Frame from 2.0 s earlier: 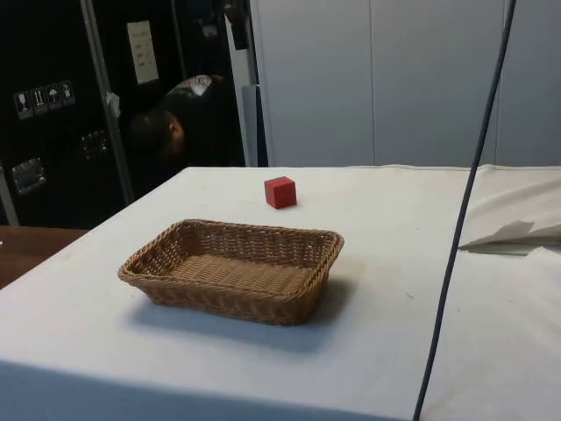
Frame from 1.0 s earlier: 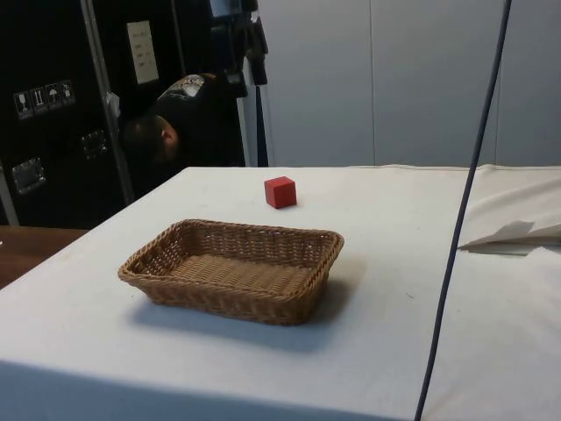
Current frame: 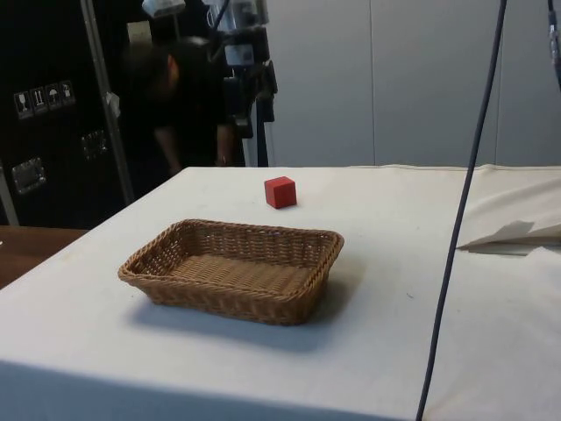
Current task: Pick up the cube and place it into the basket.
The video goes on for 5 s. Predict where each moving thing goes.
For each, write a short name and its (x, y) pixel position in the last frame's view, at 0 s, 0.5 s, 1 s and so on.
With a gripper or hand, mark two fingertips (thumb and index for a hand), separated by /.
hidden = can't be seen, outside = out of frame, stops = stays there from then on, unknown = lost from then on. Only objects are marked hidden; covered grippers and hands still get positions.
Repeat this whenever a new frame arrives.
red cube: (280, 192) (280, 192) (280, 192) (280, 192) (280, 192) (280, 192) (281, 192) (282, 192) (282, 192) (287, 188) (283, 173)
black robot gripper: (246, 138)/(268, 122) (251, 149)/(274, 132) (254, 160)/(280, 142) (253, 165)/(281, 146) (255, 175)/(285, 156) (257, 185)/(289, 166) (260, 189)/(291, 171) (263, 192)/(293, 175) (266, 195)/(296, 178) (271, 192)/(292, 177) (267, 178)/(288, 162)
human hand on the left: (179, 173)/(175, 179) outside outside outside outside outside outside outside (160, 101)/(157, 109) stops
human hand on the right: (218, 165)/(223, 174) (195, 119)/(201, 128) (197, 112)/(202, 119) (200, 117)/(205, 124) (175, 94)/(177, 103) (150, 72)/(149, 81) (160, 81)/(160, 90) (179, 97)/(181, 106) (198, 113)/(202, 121) (207, 118)/(212, 126) (204, 118)/(210, 127)

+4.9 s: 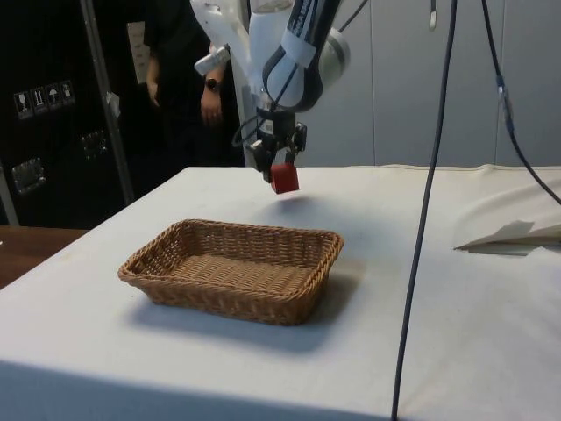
red cube: (284, 178) (278, 155) (268, 136) (260, 129) (252, 131) (243, 133) (239, 138) (237, 145) (235, 152) (232, 168) (228, 186)
black robot gripper: (268, 182)/(289, 167) (262, 160)/(284, 144) (251, 140)/(275, 123) (240, 131)/(267, 116) (230, 131)/(260, 117) (220, 131)/(253, 118) (216, 137)/(249, 123) (216, 147)/(247, 131) (216, 158)/(246, 139) (213, 174)/(243, 154) (209, 192)/(240, 170)

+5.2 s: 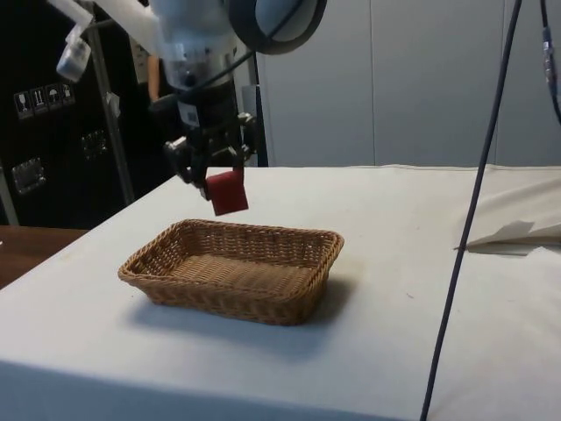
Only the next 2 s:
red cube: (227, 193) (226, 226) (229, 248) (236, 261) (239, 266)
black robot gripper: (208, 199)/(239, 177) (207, 233)/(239, 210) (209, 255)/(241, 232) (206, 266)/(247, 239) (198, 265)/(249, 237)

